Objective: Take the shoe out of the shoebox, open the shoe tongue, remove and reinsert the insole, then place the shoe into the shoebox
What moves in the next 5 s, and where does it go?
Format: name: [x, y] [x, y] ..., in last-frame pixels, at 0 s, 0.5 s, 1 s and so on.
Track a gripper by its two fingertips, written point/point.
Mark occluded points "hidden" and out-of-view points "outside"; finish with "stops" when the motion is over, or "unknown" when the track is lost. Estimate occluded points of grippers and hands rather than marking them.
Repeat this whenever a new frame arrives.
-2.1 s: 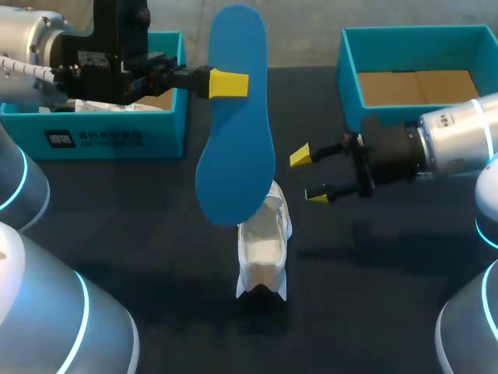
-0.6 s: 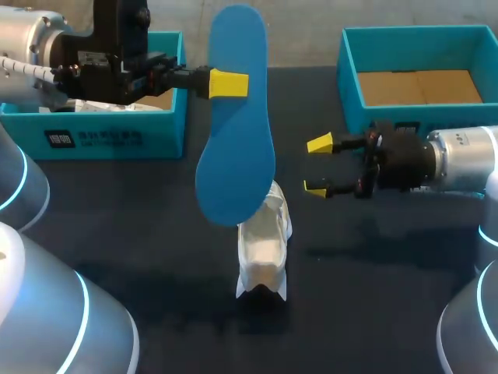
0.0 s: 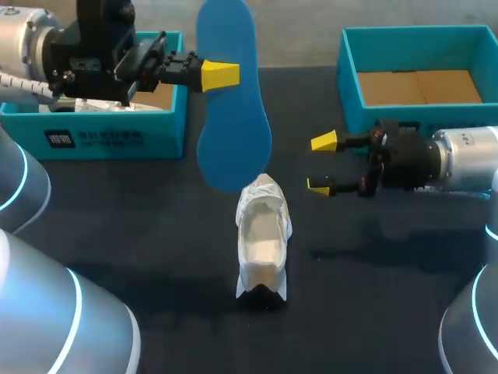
blue and black insole: [232, 100] [223, 90] [220, 93] [217, 103] [215, 115] [214, 130] [213, 141] [212, 144] [218, 144] [231, 147] [238, 152]
robot's left gripper: [238, 71]/[237, 73] [224, 77]/[224, 80] [223, 85]/[223, 89] [217, 109]/[217, 112] [213, 126]/[214, 128] [214, 137]/[215, 139] [214, 164]/[214, 166] [215, 163]/[215, 164] [218, 168]/[218, 169] [233, 165]/[233, 166] [240, 166]/[240, 167]

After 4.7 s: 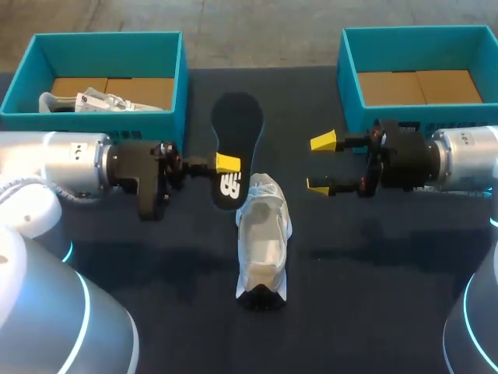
blue and black insole: [236, 148] [240, 155] [242, 159] stops
robot's left gripper: [239, 167]/[239, 168] [242, 171]/[242, 172] [247, 178]/[247, 179] stops
robot's right gripper: [311, 148]/[307, 182] [310, 147]/[307, 181] [290, 131]/[289, 166] [288, 129]/[287, 155] [286, 137]/[286, 147] [283, 146]/[283, 146] [281, 142]/[281, 150] [281, 131]/[281, 164] [277, 135]/[276, 160] [266, 127]/[266, 161] [257, 133]/[258, 155]

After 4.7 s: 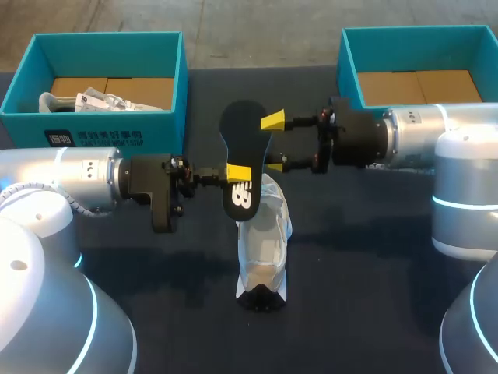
blue and black insole: [244, 157] [244, 158] [244, 158] [244, 158] [244, 158] [243, 156] [245, 159] [246, 162] [248, 165] [248, 167] [249, 170]
robot's left gripper: [249, 175]/[249, 176] [249, 175]/[249, 176] [249, 175]/[249, 176] [249, 175]/[249, 176] [249, 175]/[249, 176] [249, 175]/[249, 176] [249, 175]/[249, 176] [244, 169]/[245, 182] [215, 158]/[214, 182] [191, 150]/[185, 174] [192, 140]/[181, 167]
robot's right gripper: [261, 127]/[262, 158] [255, 138]/[256, 155] [248, 142]/[251, 156] [250, 143]/[252, 152] [250, 144]/[252, 152] [248, 149]/[249, 151] [247, 149]/[247, 150] [248, 150]/[248, 152] [253, 158]/[253, 160] stops

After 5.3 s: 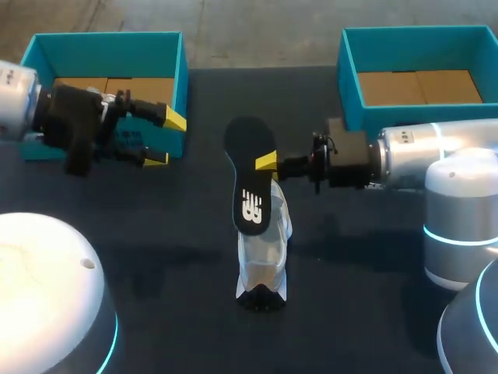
robot's left gripper: [183, 127]/[167, 157] [182, 113]/[158, 142] [182, 89]/[154, 123] [207, 66]/[171, 98] [246, 59]/[200, 82] [268, 67]/[217, 79] [274, 56]/[222, 66] [246, 52]/[197, 71] [212, 65]/[176, 96] [197, 83]/[178, 119] [185, 85]/[182, 125]

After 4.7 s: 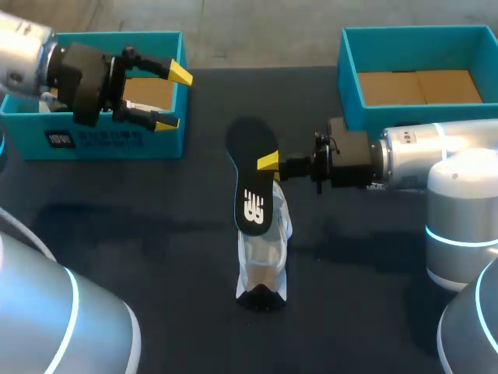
blue and black insole: [252, 175] [252, 175] [252, 175] [252, 175] [252, 175] [252, 175] [252, 175] [252, 175] [253, 175] [250, 176] [233, 181]
robot's left gripper: [190, 84]/[179, 123] [184, 86]/[184, 127] [190, 114]/[192, 153] [208, 127]/[212, 164] [218, 133]/[221, 170] [233, 134]/[235, 171] [247, 142]/[249, 164] [254, 145]/[254, 158] [252, 150]/[253, 156] [254, 151]/[254, 154] [235, 157]/[235, 159]
robot's right gripper: [258, 167]/[258, 168] [258, 167]/[258, 168] [258, 167]/[258, 168] [258, 167]/[258, 168] [258, 167]/[258, 168] [258, 167]/[258, 168] [258, 167]/[258, 168] [258, 167]/[258, 168] [258, 167]/[258, 168] [257, 162]/[259, 172] [271, 166]/[280, 189]

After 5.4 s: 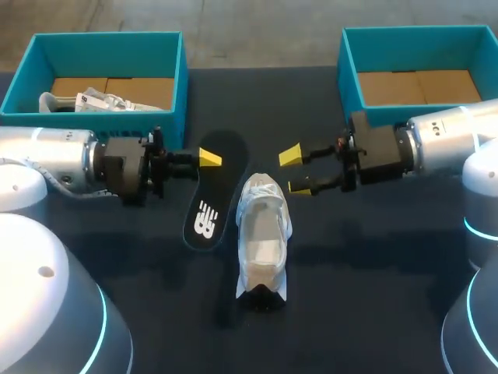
blue and black insole: [216, 189] [213, 202] [206, 222] [206, 234] [208, 248] [213, 257] [222, 259] [235, 259] [240, 253] [241, 247] [237, 245]
robot's left gripper: [220, 164]/[220, 166] [223, 173]/[223, 176] [212, 200]/[212, 203] [216, 203]/[215, 207] [220, 233]/[219, 236] [228, 252]/[227, 255] [235, 251]/[234, 254] [247, 256]/[246, 260] [250, 253]/[249, 257] [250, 248]/[250, 251] [243, 246]/[243, 249]
robot's right gripper: [280, 163]/[288, 186] [289, 176]/[301, 188] [316, 202]/[328, 203] [317, 212]/[329, 209] [323, 245]/[335, 226] [314, 263]/[332, 239] [316, 270]/[328, 238] [313, 282]/[324, 247] [305, 279]/[313, 243] [298, 272]/[303, 237] [296, 272]/[301, 237]

